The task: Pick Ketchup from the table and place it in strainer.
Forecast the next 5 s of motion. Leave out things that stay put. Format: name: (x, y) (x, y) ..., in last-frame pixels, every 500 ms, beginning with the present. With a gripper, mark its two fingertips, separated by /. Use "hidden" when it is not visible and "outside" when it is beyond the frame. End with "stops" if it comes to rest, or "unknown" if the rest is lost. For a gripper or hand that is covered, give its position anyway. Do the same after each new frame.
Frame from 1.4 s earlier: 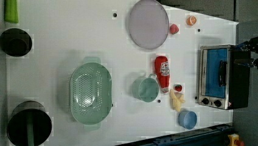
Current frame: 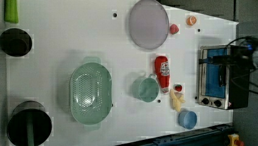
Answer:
red plush ketchup bottle: (162, 73) (162, 73) (163, 73) (164, 74) (165, 75) (173, 77) (182, 77) (164, 82) (119, 94) (94, 95) (90, 93)
black robot gripper: (199, 61)/(204, 61) (179, 69)/(185, 69) (167, 72)/(174, 73) (165, 74)/(172, 75) (162, 77)/(169, 76) (167, 81)/(174, 80) (173, 80)/(181, 79) (155, 85)/(163, 85) (109, 96)/(118, 96) (87, 97)/(95, 96) (107, 81)/(117, 82)

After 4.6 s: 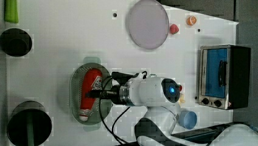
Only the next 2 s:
black robot gripper: (85, 95)/(93, 94) (115, 75)/(127, 77) (185, 66)/(199, 82) (226, 67)/(235, 86) (246, 67)/(252, 88)

